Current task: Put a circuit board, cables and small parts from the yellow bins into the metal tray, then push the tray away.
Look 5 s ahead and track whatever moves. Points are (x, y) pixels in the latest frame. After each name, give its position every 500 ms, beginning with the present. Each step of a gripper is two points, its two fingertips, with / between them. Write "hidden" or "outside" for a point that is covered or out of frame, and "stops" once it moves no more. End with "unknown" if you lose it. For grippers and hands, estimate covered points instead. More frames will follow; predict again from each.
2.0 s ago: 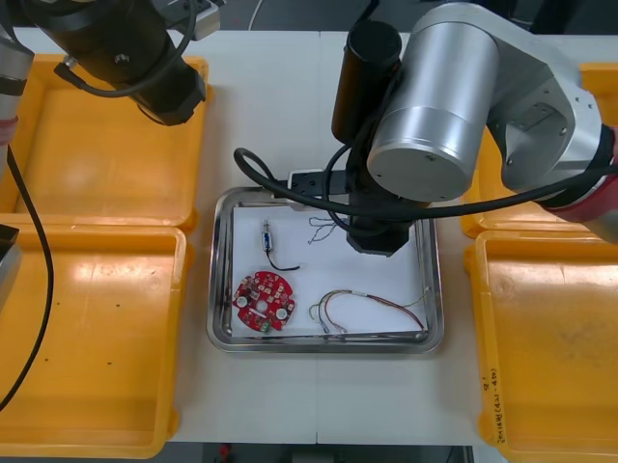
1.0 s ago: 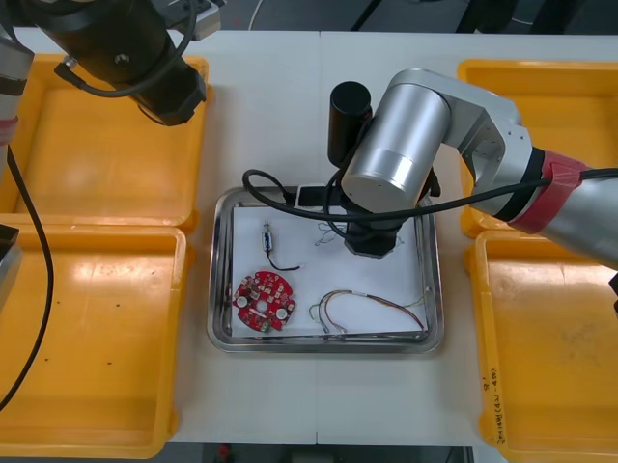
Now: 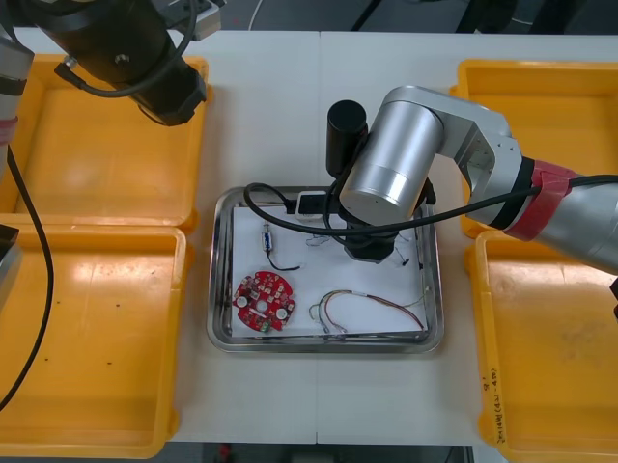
brass jack with black lead: (162, 108) (162, 108) (164, 109) (172, 117) (192, 135) (226, 165) (258, 194) (274, 219) (279, 228) stops
left gripper: (170, 108)/(182, 104) (170, 108)/(182, 104) (171, 109)/(183, 105) (180, 116)/(192, 112) (199, 133)/(211, 131) (231, 161)/(243, 161) (261, 191)/(272, 192) (276, 217)/(288, 219) (281, 226)/(293, 228) (282, 226)/(294, 229) (273, 221)/(297, 226)
right gripper: (359, 247)/(361, 223) (372, 237)/(375, 212) (382, 211)/(386, 184) (422, 181)/(428, 151) (498, 166)/(509, 133) (564, 154)/(586, 118) outside outside outside outside outside

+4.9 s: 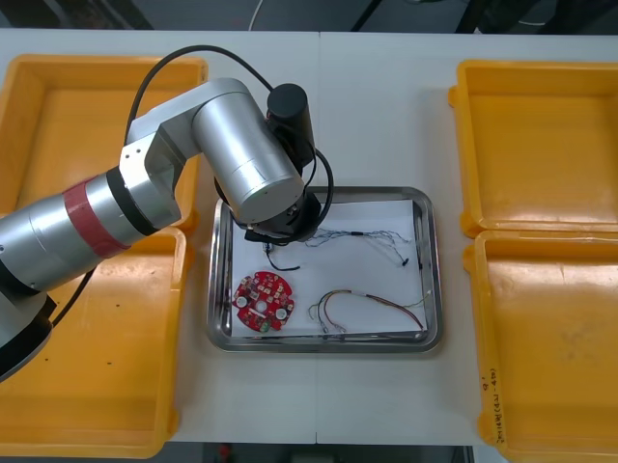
left gripper: (277, 226)/(299, 231) (254, 202)/(286, 209) (209, 177)/(248, 183) (148, 155)/(189, 158) (97, 157)/(134, 161) (56, 188)/(91, 188) (35, 214)/(68, 212) (20, 235)/(51, 233) (15, 245)/(46, 242) stops
right gripper: outside outside outside outside outside outside (605, 260)/(616, 227) (564, 251)/(585, 216) (491, 254)/(507, 221) (427, 279)/(434, 247) (383, 306)/(387, 275)

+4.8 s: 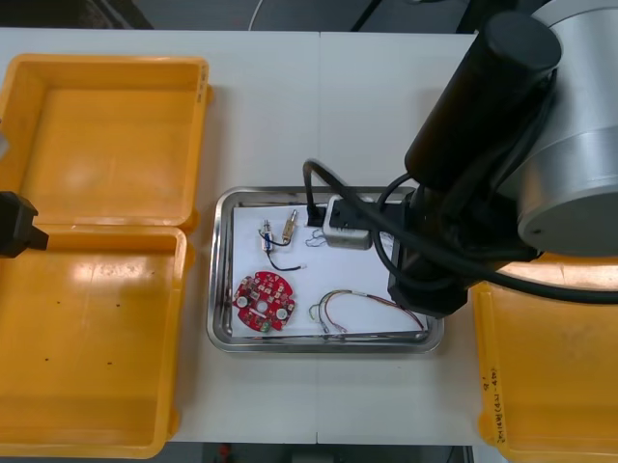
grey wire bundle: (359, 240) hidden hidden (359, 240) (359, 240) (359, 240) (359, 240) (359, 240) (361, 241) (363, 240) (364, 227)
brass jack with black lead: (283, 231) (283, 231) (283, 231) (283, 231) (283, 231) (283, 231) (283, 231) (283, 231) (285, 230) (288, 226) (289, 215)
metal tray: (325, 269) (325, 269) (325, 269) (325, 269) (325, 269) (325, 269) (325, 269) (325, 269) (325, 269) (326, 266) (327, 252)
right gripper: (394, 297)/(398, 265) (367, 319)/(370, 289) (344, 341)/(346, 312) (334, 358)/(336, 331) (318, 355)/(321, 330) (315, 352)/(318, 328) (314, 351)/(317, 330) (313, 351)/(315, 333) (312, 349)/(314, 336) (313, 344)/(314, 336) (317, 331)/(318, 324)

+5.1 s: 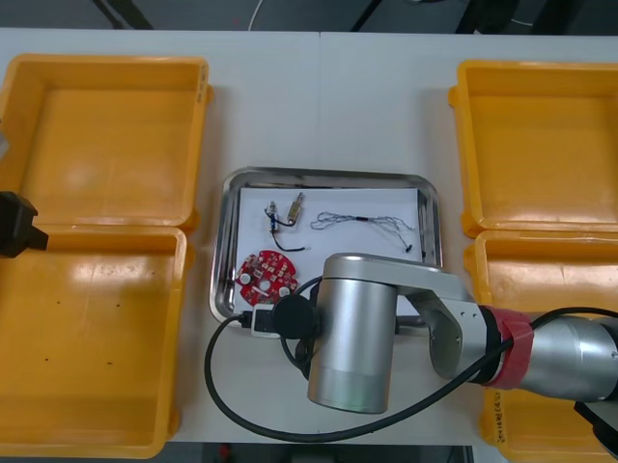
grey wire bundle: (364, 225) (367, 203) (364, 178) (361, 153) (361, 128) (359, 109) (362, 96) (371, 88) (370, 85) (367, 80) (367, 80)
brass jack with black lead: (290, 212) (294, 189) (292, 165) (291, 141) (292, 117) (291, 102) (293, 90) (304, 79) (304, 73) (301, 68) (301, 68)
metal tray: (327, 250) (330, 226) (328, 199) (327, 172) (328, 146) (329, 128) (334, 115) (342, 105) (340, 100) (337, 95) (337, 95)
right gripper: (318, 328)/(319, 321) (323, 301)/(323, 294) (321, 271)/(322, 264) (320, 241)/(321, 234) (321, 212)/(322, 205) (327, 191)/(327, 185) (335, 177)/(335, 170) (339, 166)/(340, 159) (336, 161)/(337, 154) (333, 155)/(334, 149) (329, 160)/(331, 145)

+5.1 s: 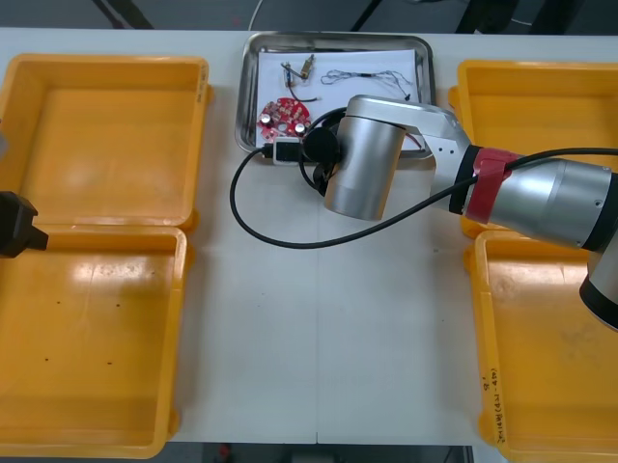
right gripper: (328, 162)/(331, 143) (325, 163)/(328, 142) (312, 180)/(315, 158) (335, 176)/(341, 150) (373, 167)/(380, 137) (473, 134)/(490, 104) (564, 166)/(589, 138) outside outside outside outside

